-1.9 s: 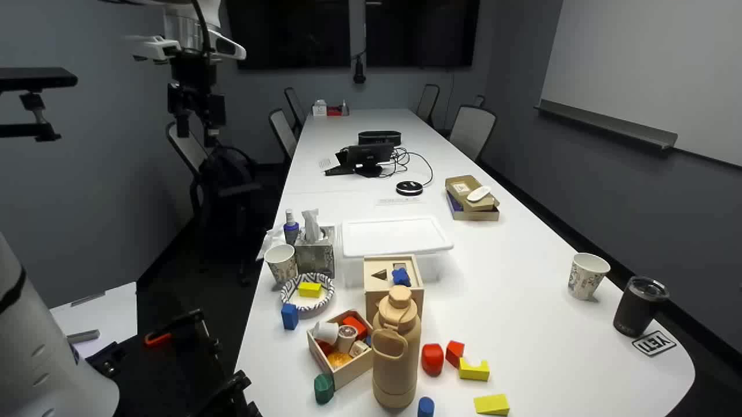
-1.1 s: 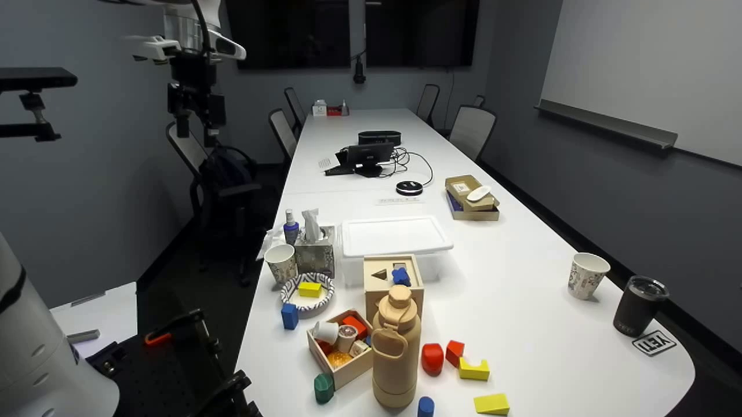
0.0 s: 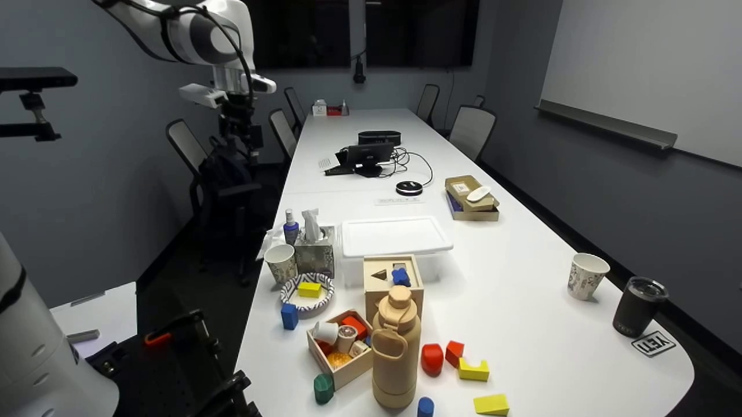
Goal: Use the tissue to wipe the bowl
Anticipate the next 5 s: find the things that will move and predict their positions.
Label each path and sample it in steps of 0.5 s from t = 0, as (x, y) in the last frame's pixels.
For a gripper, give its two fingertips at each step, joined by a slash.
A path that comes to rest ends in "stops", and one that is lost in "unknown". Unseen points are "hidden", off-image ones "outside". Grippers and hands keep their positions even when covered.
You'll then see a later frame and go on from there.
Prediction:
white tissue: (271, 241) (271, 241) (271, 241) (271, 241) (271, 241) (271, 242) (271, 244) (271, 244) (271, 243) (272, 235) (270, 209)
gripper: (253, 164)/(233, 155) (261, 178)/(245, 172) (260, 198)/(245, 195) (271, 215)/(257, 211) (273, 224)/(259, 219) (279, 244)/(265, 240) (284, 253)/(270, 248) (280, 254)/(272, 251) (274, 251)/(274, 251) (274, 235)/(274, 235) (258, 201)/(258, 201)

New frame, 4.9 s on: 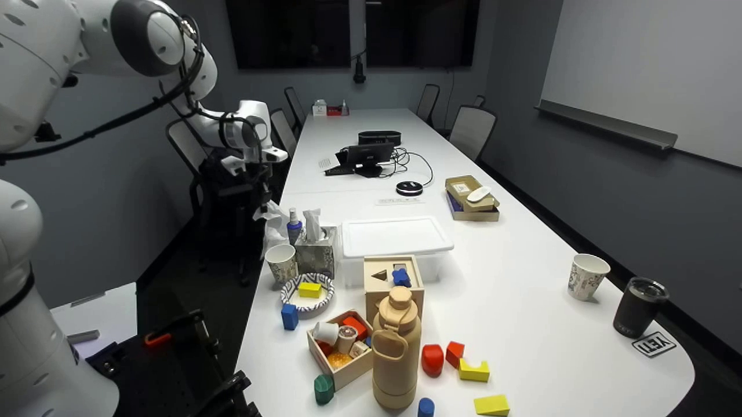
white tissue: (272, 215) (262, 191) (243, 190) (260, 234) (293, 267) (329, 267) (336, 280) (332, 293) (332, 295) (328, 293) (328, 289)
white tissue: (276, 236) (273, 232) (265, 240) (243, 309) hidden hidden hidden hidden hidden hidden hidden
gripper: (264, 211)/(264, 210) (247, 179)/(247, 179) (227, 175)/(227, 175) (239, 224)/(239, 224) (278, 259)/(278, 259) (313, 261)/(313, 261) (322, 268)/(322, 268) (308, 283)/(308, 283) (304, 294)/(304, 294) (304, 289)/(304, 288) (305, 283)/(305, 282)

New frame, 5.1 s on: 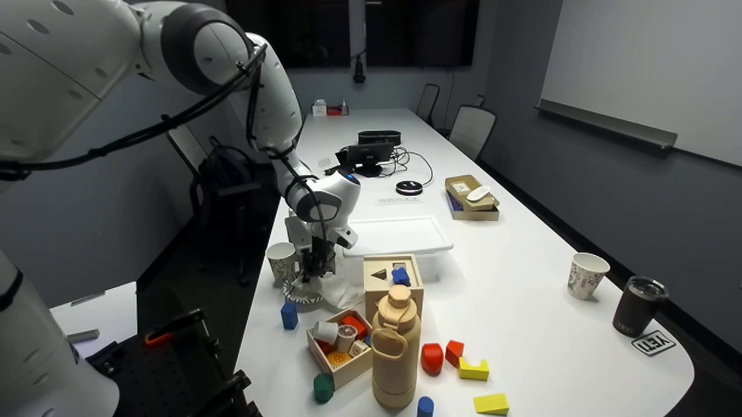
white tissue: (328, 288) (328, 287) (324, 288) (317, 289) (318, 291) (318, 290) (318, 289) (317, 287) (316, 285) (315, 283) (305, 257)
gripper: (306, 282)/(306, 281) (308, 283)/(308, 283) (303, 285)/(303, 285) (291, 290)/(291, 289) (295, 290)/(295, 290) (302, 289)/(302, 289) (297, 290)/(297, 290) (288, 282)/(288, 282) (299, 279)/(299, 278) (295, 278)/(295, 277) (285, 265)/(285, 265)

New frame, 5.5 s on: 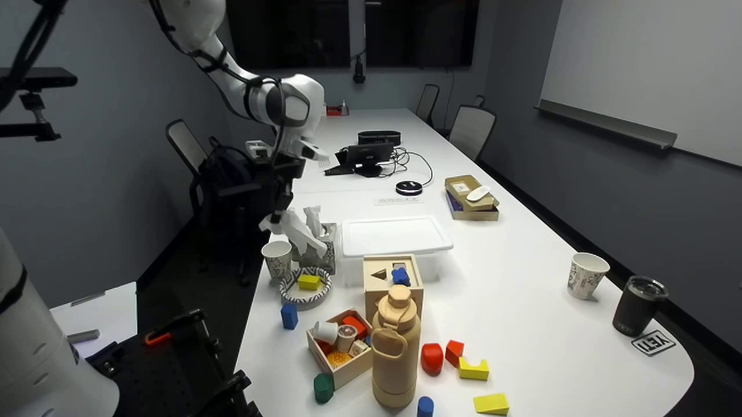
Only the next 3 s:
white tissue: (294, 231) (298, 213) (302, 195) (305, 182) (307, 188) (308, 198) (311, 209)
gripper: (276, 223)/(276, 223) (262, 168)/(262, 168) (279, 166)/(279, 166) (292, 177)/(292, 177) (293, 185)/(293, 185) (295, 189)/(293, 187) (299, 189)/(291, 180)

